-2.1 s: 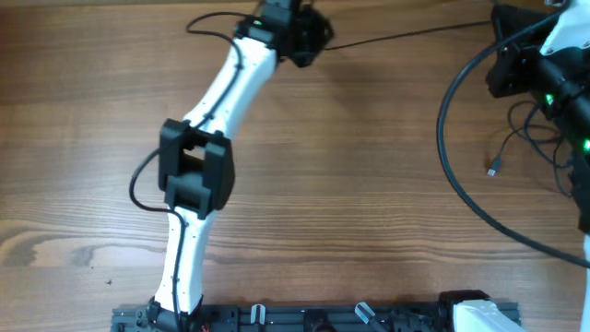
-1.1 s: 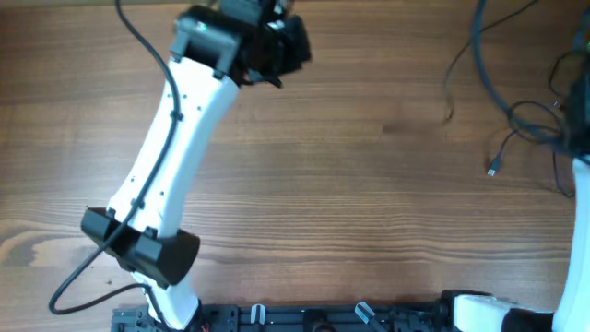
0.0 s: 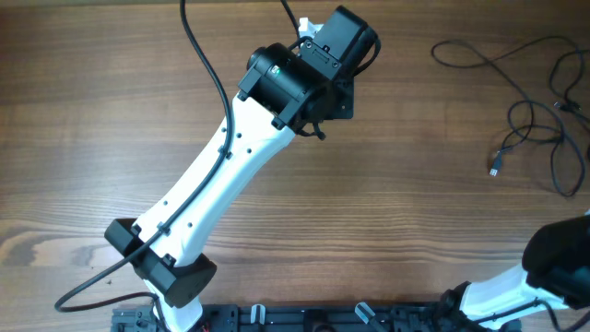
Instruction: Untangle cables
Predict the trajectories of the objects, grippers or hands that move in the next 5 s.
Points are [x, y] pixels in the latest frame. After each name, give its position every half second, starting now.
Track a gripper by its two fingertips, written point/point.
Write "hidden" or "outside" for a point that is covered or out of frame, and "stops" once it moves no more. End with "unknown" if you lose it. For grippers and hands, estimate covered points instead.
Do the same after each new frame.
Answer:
robot's left gripper: [325, 97]/[325, 97] [318, 96]/[318, 96] [310, 105]/[310, 105] [308, 108]/[308, 108] [309, 107]/[309, 107] [307, 111]/[307, 111] [303, 112]/[310, 113] [294, 114]/[316, 116] [278, 112]/[332, 118] [277, 112]/[332, 118] [303, 49]/[360, 59]
robot's right gripper: outside [555, 31]/outside [463, 203]/[560, 134] [467, 226]/[578, 182] [439, 143]/[507, 109] [431, 160]/[491, 141] [409, 166]/[458, 158] [422, 178]/[469, 182] [430, 210]/[478, 218] stops

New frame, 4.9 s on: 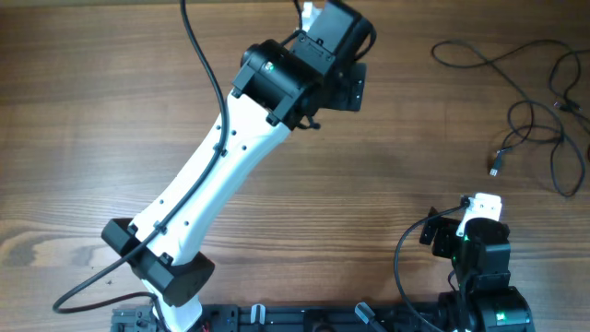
robot's left gripper: [293, 75]/[348, 83] [225, 31]/[295, 43] [170, 124]/[226, 132] [146, 159]/[197, 158] [152, 179]/[199, 173] [155, 177]/[204, 175] stops
robot's right gripper: [431, 210]/[478, 219] [431, 210]/[479, 219] [431, 210]/[479, 219] [431, 210]/[479, 219] [431, 210]/[479, 219] [431, 210]/[479, 219] [434, 201]/[483, 211] [439, 159]/[495, 158] [431, 168]/[483, 168] stops

